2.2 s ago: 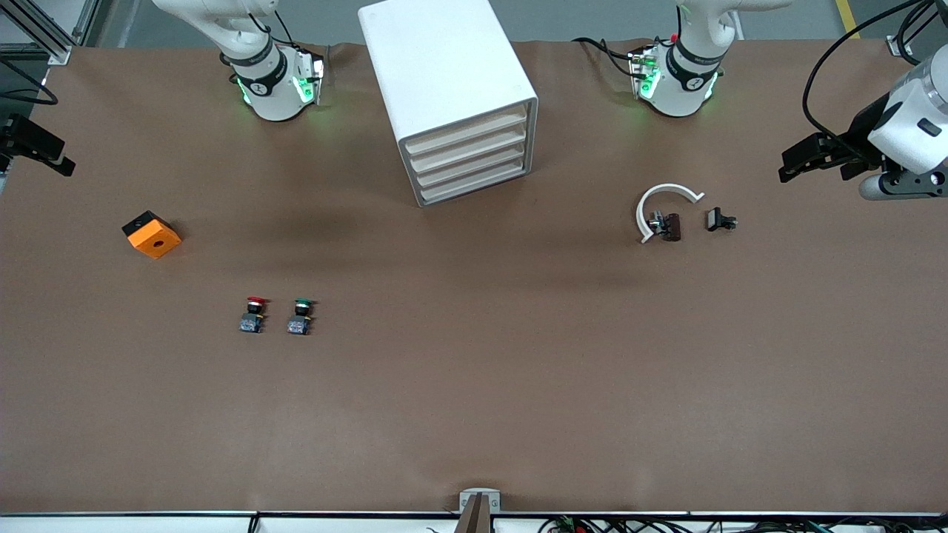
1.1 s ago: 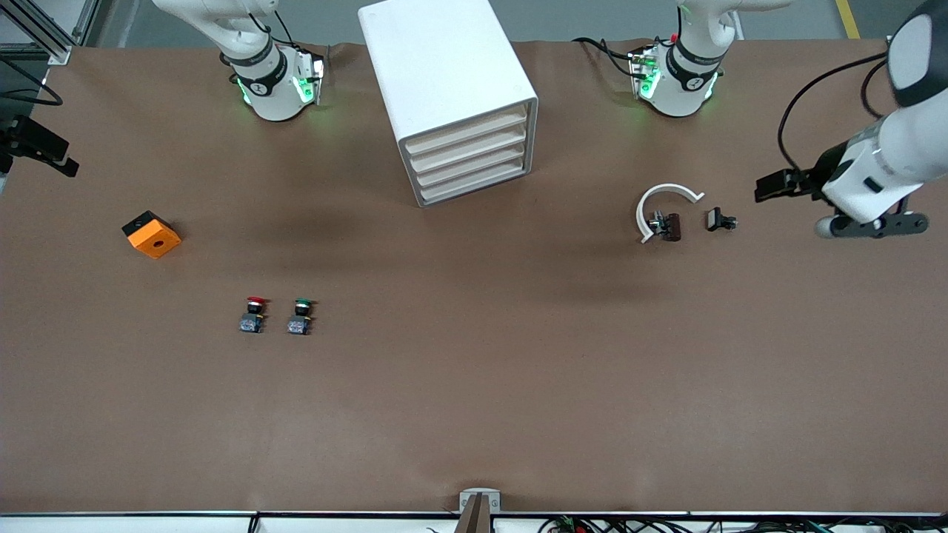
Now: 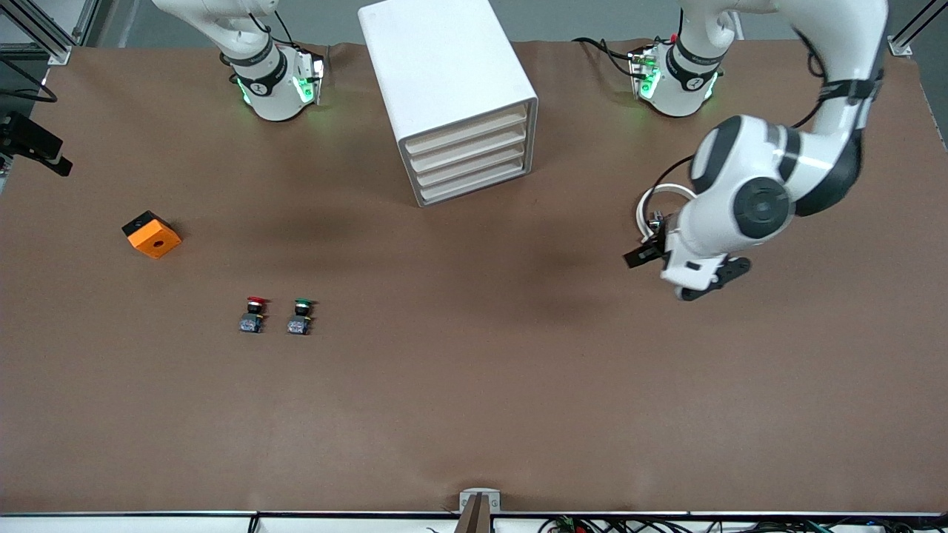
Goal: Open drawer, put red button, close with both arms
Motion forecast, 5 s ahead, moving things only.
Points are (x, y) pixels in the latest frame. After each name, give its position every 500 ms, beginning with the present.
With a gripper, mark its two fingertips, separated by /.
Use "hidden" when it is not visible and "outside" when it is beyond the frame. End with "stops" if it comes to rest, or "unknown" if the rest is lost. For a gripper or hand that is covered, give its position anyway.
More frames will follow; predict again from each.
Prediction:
white drawer: (452, 96) (452, 96) (452, 96) (452, 96) (452, 96) (452, 96) (452, 96) (452, 96) (453, 101) (460, 122) (466, 144)
robot's left gripper: (633, 256)/(672, 236) (571, 237)/(599, 204) (543, 212)/(560, 175) (515, 201)/(525, 166) (513, 195)/(517, 166) (502, 164)/(505, 148) (492, 152)/(495, 137) (489, 145)/(489, 140) (489, 149)/(490, 144) (495, 170)/(496, 165) (502, 192)/(503, 187)
robot's right gripper: (3, 167)/(67, 171) (4, 168)/(68, 171) (5, 168)/(70, 171) (2, 167)/(66, 170) (61, 217)/(117, 220) (74, 239)/(128, 238) (128, 282)/(176, 286) (176, 318)/(217, 323) (203, 326)/(241, 332) (223, 322)/(259, 329) (230, 318)/(266, 325)

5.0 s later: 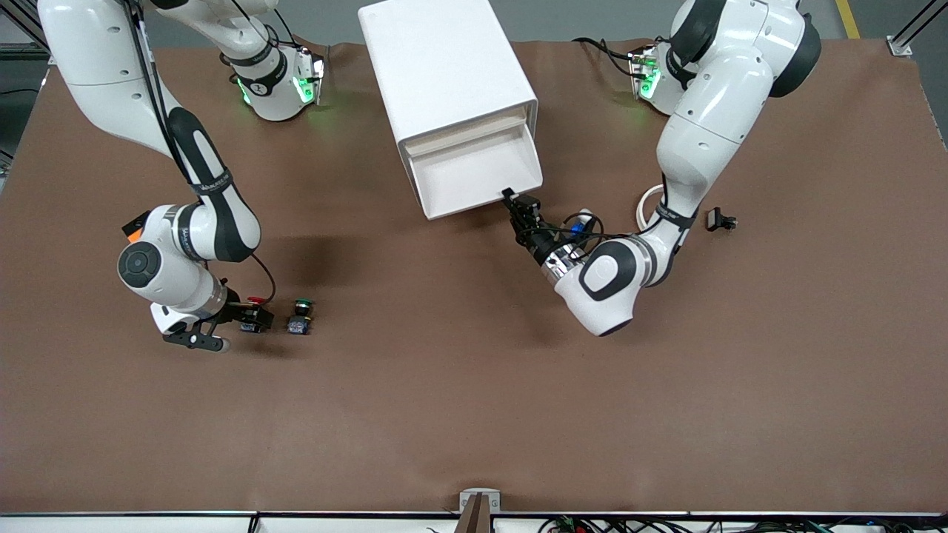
red push button: (253, 315) (253, 315) (253, 315) (256, 301) (338, 253) (425, 202) (468, 181) (477, 189) (482, 197) stops
white drawer: (467, 145) (474, 167) stops
robot's left gripper: (503, 194)/(504, 189) (511, 220)/(512, 214) (510, 233)/(511, 226) (510, 243)/(512, 217) (518, 252)/(521, 219) (520, 268)/(534, 229) (526, 301)/(549, 266) (530, 327)/(560, 299) (535, 327)/(570, 303) (537, 318)/(575, 299) (520, 291)/(559, 275)
robot's right gripper: (230, 318)/(266, 324) (235, 317)/(266, 323) (244, 320)/(259, 323) (243, 307)/(259, 312) (335, 249)/(351, 260) (425, 201)/(439, 214) (453, 182)/(465, 195) (473, 187)/(485, 200) (466, 184)/(488, 207) (429, 196)/(464, 224) (284, 214)/(334, 232)

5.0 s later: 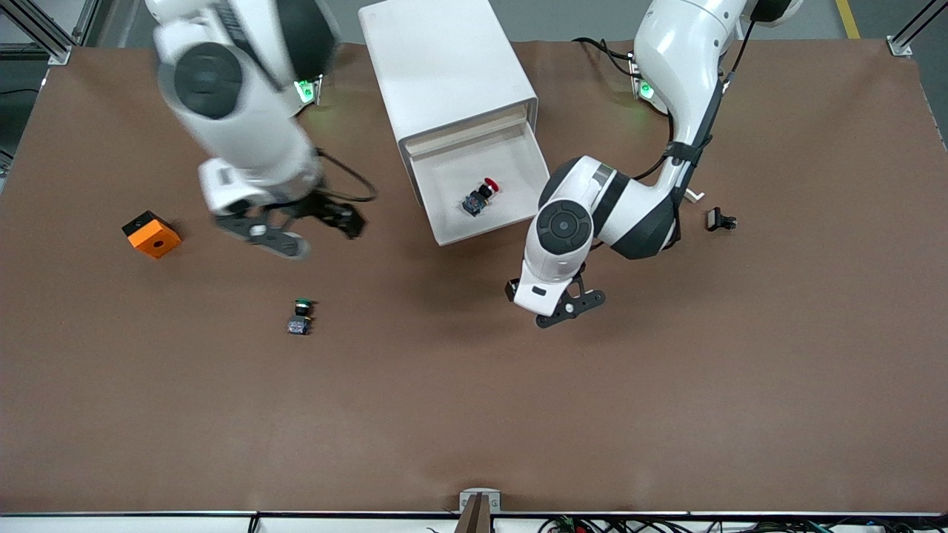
white drawer: (477, 170) (477, 170) (477, 170) (476, 169) (471, 153) (463, 131) (456, 109) (453, 102) stops
robot's left gripper: (521, 293)/(560, 276) (503, 275)/(543, 260) (491, 263)/(530, 248) (480, 244)/(518, 228) (471, 227)/(508, 211) (454, 207)/(489, 189) (439, 187)/(473, 167) (434, 176)/(468, 157) (434, 176)/(468, 157) (469, 234)/(502, 210) (538, 287)/(572, 259)
robot's right gripper: (301, 214)/(349, 233) (124, 211)/(181, 215) (47, 209)/(107, 208) (16, 195)/(81, 196) outside/(51, 195) outside/(54, 194) outside/(44, 186) (3, 179)/(65, 180) (15, 161)/(76, 162) stops

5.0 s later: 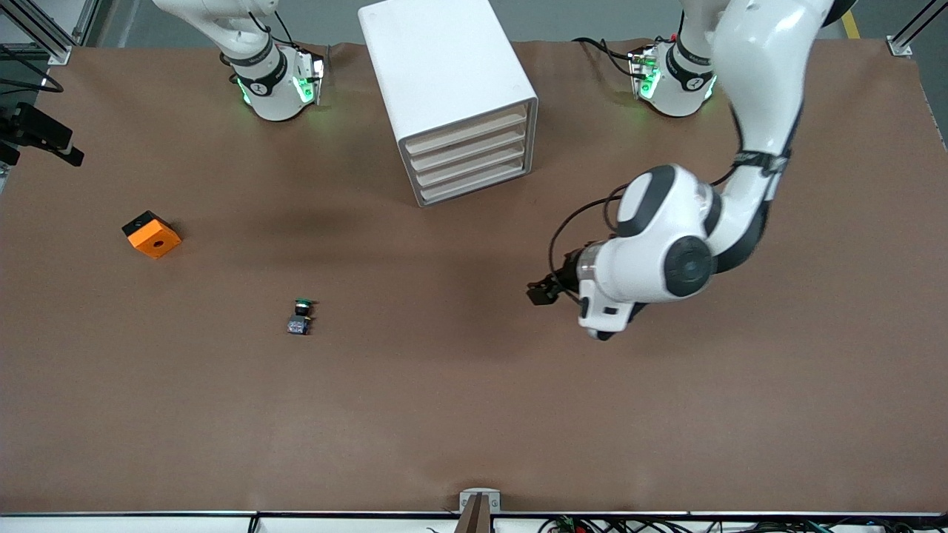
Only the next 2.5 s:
robot's left gripper: (532, 287)/(566, 259) (620, 264)/(662, 244) (698, 207)/(749, 201) (769, 175)/(825, 176) (789, 209)/(848, 209) (793, 219)/(853, 219)

